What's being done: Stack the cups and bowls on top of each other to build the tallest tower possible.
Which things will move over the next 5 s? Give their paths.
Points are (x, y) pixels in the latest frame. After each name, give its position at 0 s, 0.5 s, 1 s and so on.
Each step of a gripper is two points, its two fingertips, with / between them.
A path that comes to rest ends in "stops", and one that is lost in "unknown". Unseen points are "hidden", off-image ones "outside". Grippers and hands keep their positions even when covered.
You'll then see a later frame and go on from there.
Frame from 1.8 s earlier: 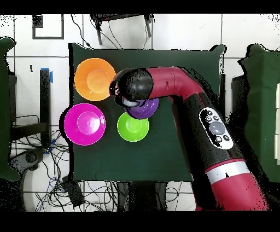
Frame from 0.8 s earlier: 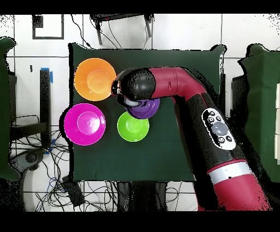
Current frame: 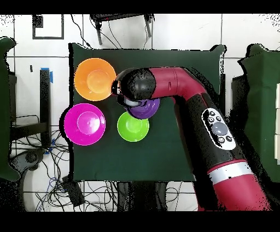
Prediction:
small purple bowl: (143, 102) (123, 109) (113, 114) stops
gripper: (127, 95)/(132, 97) (124, 93)/(135, 98) (124, 93)/(135, 98) (124, 93)/(135, 98) (122, 90)/(133, 95) (114, 80)/(125, 85) (107, 72)/(118, 77) (109, 71)/(120, 76) (112, 75)/(123, 80) (113, 78)/(124, 83) (115, 78)/(126, 82)

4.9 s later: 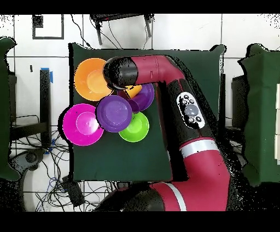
gripper: (115, 79)/(126, 84) (116, 72)/(127, 76) (118, 66)/(129, 69) (118, 64)/(129, 67) (115, 79)/(126, 82) (113, 90)/(125, 94) (115, 90)/(127, 93) (119, 84)/(132, 88) (121, 74)/(133, 78) (130, 62)/(141, 67) (164, 64)/(174, 69)

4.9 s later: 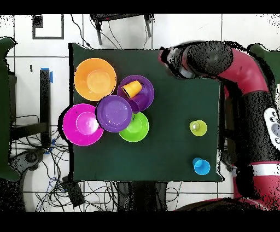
gripper: (161, 63)/(171, 68) (173, 67)/(183, 73) (166, 69)/(176, 75) (160, 77)/(170, 82) (157, 84)/(167, 89) (153, 92)/(163, 97) stops

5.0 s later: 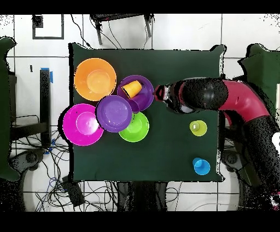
gripper: (152, 94)/(162, 98) (154, 94)/(164, 98) (159, 101)/(170, 105) (163, 108)/(174, 112) (174, 105)/(184, 110) (184, 102)/(194, 107) (188, 102)/(198, 107) (189, 102)/(199, 106) (189, 103)/(199, 108) (185, 109)/(195, 114) (181, 115)/(191, 120)

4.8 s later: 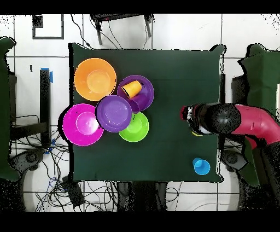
gripper: (182, 114)/(192, 118) (179, 117)/(189, 122) (177, 119)/(187, 123) (176, 119)/(186, 123) (173, 119)/(183, 123) (167, 119)/(177, 124) (166, 119)/(176, 123) (169, 116)/(179, 121) (169, 114)/(179, 119) (164, 112)/(175, 117) (162, 111)/(172, 116)

